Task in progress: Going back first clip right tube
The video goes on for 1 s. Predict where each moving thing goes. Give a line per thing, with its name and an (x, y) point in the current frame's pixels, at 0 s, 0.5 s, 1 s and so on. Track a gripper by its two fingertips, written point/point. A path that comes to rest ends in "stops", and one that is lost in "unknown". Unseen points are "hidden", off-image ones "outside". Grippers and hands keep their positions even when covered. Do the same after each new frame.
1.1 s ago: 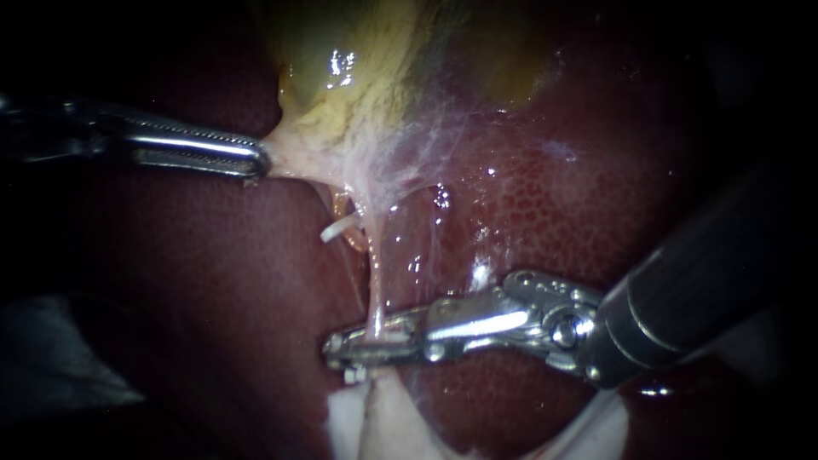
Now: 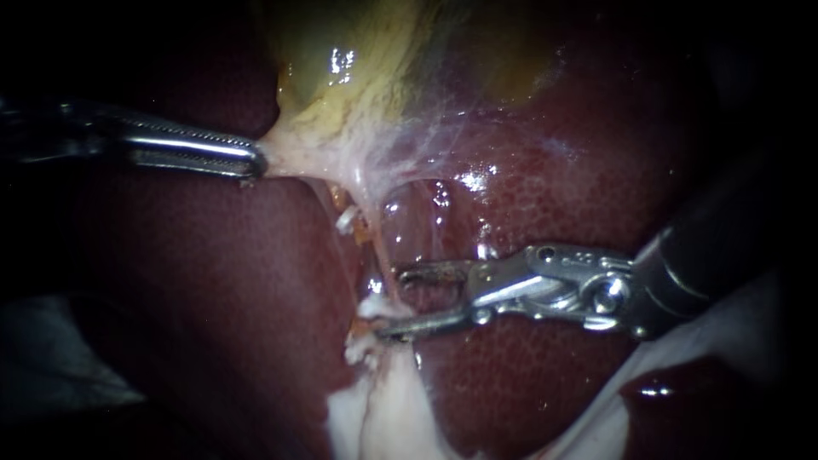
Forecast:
right gripper: (397, 273)/(377, 331) (412, 272)/(403, 337) (470, 220)/(464, 296)

